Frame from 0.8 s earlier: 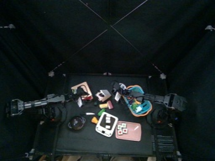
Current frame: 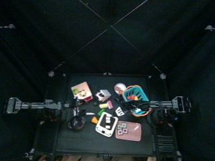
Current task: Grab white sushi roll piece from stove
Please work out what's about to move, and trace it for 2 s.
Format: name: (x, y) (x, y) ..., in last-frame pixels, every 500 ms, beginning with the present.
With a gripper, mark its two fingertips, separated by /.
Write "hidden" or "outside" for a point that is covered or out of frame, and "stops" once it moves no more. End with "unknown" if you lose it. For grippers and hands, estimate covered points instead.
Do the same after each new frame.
robot's right gripper: (112, 116)/(115, 113) (109, 114)/(115, 112) (106, 115)/(113, 113) stops

